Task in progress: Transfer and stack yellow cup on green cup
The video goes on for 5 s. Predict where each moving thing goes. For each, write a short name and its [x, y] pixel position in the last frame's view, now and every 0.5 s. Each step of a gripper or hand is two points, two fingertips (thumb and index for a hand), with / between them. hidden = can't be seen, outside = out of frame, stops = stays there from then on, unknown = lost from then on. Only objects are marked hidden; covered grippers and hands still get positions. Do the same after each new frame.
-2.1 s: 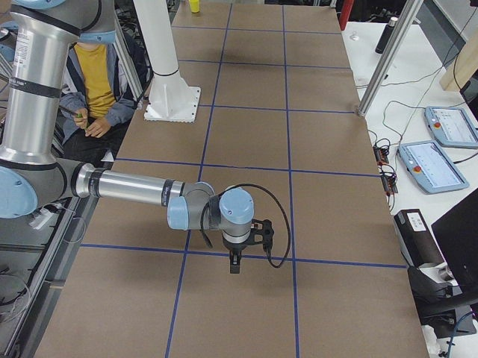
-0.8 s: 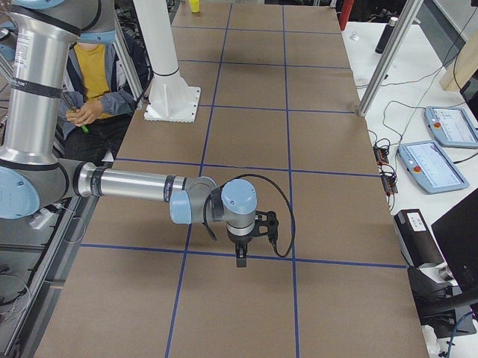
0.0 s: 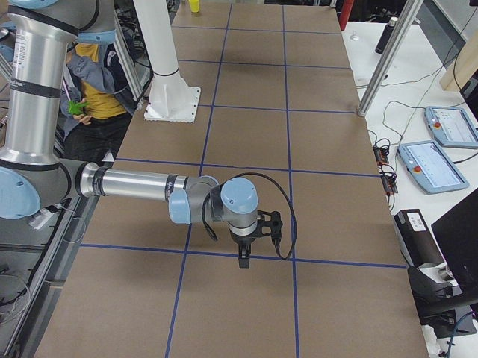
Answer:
hand on the left: [84, 116]/[90, 122] [82, 114]/[84, 124] [81, 114]/[82, 122] [80, 113]/[80, 121] [83, 113]/[85, 119] [88, 112]/[92, 116] [92, 113]/[97, 116] [91, 116]/[95, 120] [89, 119]/[93, 125] [83, 120]/[86, 126] [78, 121]/[78, 128]
robot's right gripper: [247, 235]/[247, 261] [246, 236]/[245, 263] [243, 238]/[242, 265] [240, 240]/[238, 267] [238, 241]/[236, 267] stops

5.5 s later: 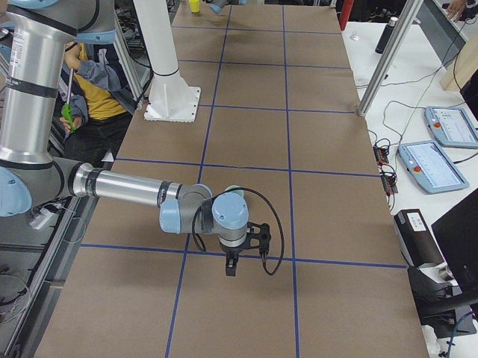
hand on the left: [72, 122]/[71, 130] [72, 122]/[71, 130] [72, 122]/[70, 130] [72, 122]/[70, 131] [73, 127]/[73, 135] [75, 132]/[76, 139] [78, 138]/[80, 144] [81, 144]/[84, 151] [83, 148]/[85, 155] [81, 147]/[79, 154] [79, 146]/[73, 153]
hand on the right: [68, 52]/[63, 56] [67, 53]/[62, 57] [67, 54]/[62, 57] [67, 54]/[61, 58] [63, 71]/[58, 77] [60, 89]/[54, 96] [57, 106]/[51, 114] [54, 123]/[49, 133] [56, 133]/[52, 144] [69, 130]/[65, 139] [82, 127]/[78, 135]
robot's left gripper: outside [201, 2]/outside [199, 5]/[205, 2] [198, 5]/[203, 1] [196, 6]/[201, 2] [195, 5]/[199, 1] [193, 3]/outside [193, 3]/outside [192, 3]/outside [192, 2]/outside outside

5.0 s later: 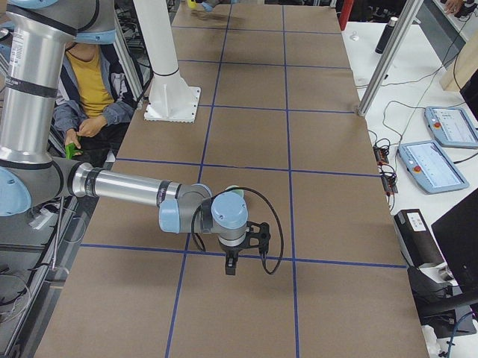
yellow cup: [191, 2] hidden hidden hidden hidden hidden hidden hidden hidden hidden [262, 56]
hand on the right: [81, 127]/[77, 134] [89, 130]/[86, 137] [96, 134]/[95, 140] [99, 133]/[98, 139] [97, 131]/[97, 137] [95, 129]/[94, 135] [89, 105]/[87, 109] [84, 81]/[80, 82] [78, 57]/[74, 57] outside outside
robot's left gripper: outside outside outside outside outside outside outside outside outside [309, 13]/[303, 19] [280, 43]/[270, 45]
robot's right gripper: [235, 241]/[233, 267] [235, 241]/[233, 267] [235, 241]/[232, 268] [235, 241]/[232, 268] [235, 241]/[232, 268] [237, 241]/[234, 268] [241, 238]/[239, 265] [254, 230]/[254, 257] [270, 219]/[273, 245] [276, 208]/[282, 234] [291, 178]/[300, 202]

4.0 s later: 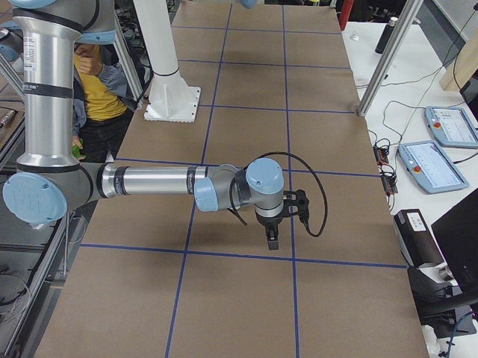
yellow cup: hidden hidden [262, 56] [261, 56] [258, 55] [263, 57] [272, 60] stops
hand on the right: [78, 57]/[74, 57] outside outside outside [80, 54]/[72, 49] [80, 58]/[73, 57] [81, 64]/[76, 69] [109, 125]/[109, 131] [108, 138]/[107, 144] [104, 139]/[103, 145] [104, 138]/[102, 144]
robot's left gripper: outside [309, 12]/[303, 18] [281, 42]/[271, 45] [263, 53]/[250, 55] [261, 51]/[247, 55] [272, 51]/[260, 54] [278, 55]/[266, 57] stops
robot's right gripper: [270, 219]/[272, 245] [276, 208]/[281, 234] [290, 180]/[300, 203] [303, 127]/[311, 149] [303, 83]/[307, 104] [295, 57]/[298, 78] [290, 45]/[291, 64] [287, 43]/[288, 61] [282, 51]/[285, 67] [276, 55]/[279, 70] [273, 58]/[276, 72]

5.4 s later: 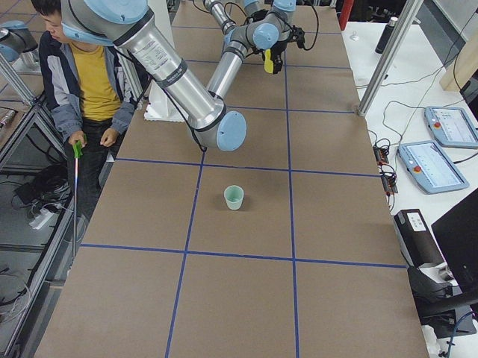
yellow cup: [271, 62] [273, 65] [274, 67] [272, 70] [278, 74] [289, 83] [298, 93] [300, 101] [295, 116] [271, 143] [249, 169]
hand on the right: [103, 138]/[101, 144] [85, 87]/[77, 91] [75, 52]/[63, 53] [80, 46]/[66, 46] [83, 47]/[68, 46] [84, 51]/[70, 49] [89, 73]/[79, 73] [100, 111]/[93, 115] [110, 136]/[105, 142] [116, 129]/[114, 136] [120, 122]/[122, 129]
robot's left gripper: [278, 56]/[266, 59] [278, 56]/[266, 59] [278, 56]/[267, 59] [280, 54]/[263, 59] [282, 53]/[265, 58] [294, 54]/[279, 61] [297, 49]/[288, 58] [297, 19]/[294, 28] outside/[286, 2] outside outside/[267, 0]
robot's right gripper: [272, 61]/[275, 73] [270, 63]/[273, 74] [272, 69]/[272, 70] [273, 72]/[274, 73] [276, 77]/[276, 78] [291, 84]/[291, 85] [301, 97]/[301, 98] [304, 107]/[304, 108] [301, 114]/[301, 115] [278, 140]/[278, 140] [249, 177]/[250, 178]

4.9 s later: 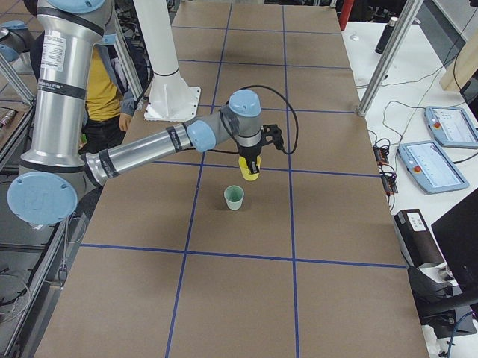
yellow cup: [249, 168] [241, 183] [239, 188] [236, 189] [234, 190] [234, 193] stops
hand on the left: [83, 142]/[80, 147] [82, 140]/[77, 146] [78, 153]/[74, 157] outside outside outside outside [81, 153]/[75, 158] [83, 154]/[76, 158] stops
hand on the right: [121, 123]/[122, 130] [114, 114]/[114, 119] [100, 132]/[100, 138] [98, 134]/[97, 140] [98, 131]/[97, 136] [96, 127]/[94, 131] [94, 122]/[91, 126] [91, 110]/[88, 114] [87, 88]/[83, 90] [83, 66]/[78, 66] [88, 73]/[84, 74]
robot's right gripper: [252, 173]/[252, 174] [241, 190]/[241, 190] [239, 193]/[239, 194] [237, 192]/[237, 192] [236, 191]/[236, 192] [236, 192]/[236, 193] [235, 192]/[236, 194] [234, 184]/[237, 202] [236, 192]/[240, 213] [247, 208]/[251, 232] [254, 217]/[256, 241]

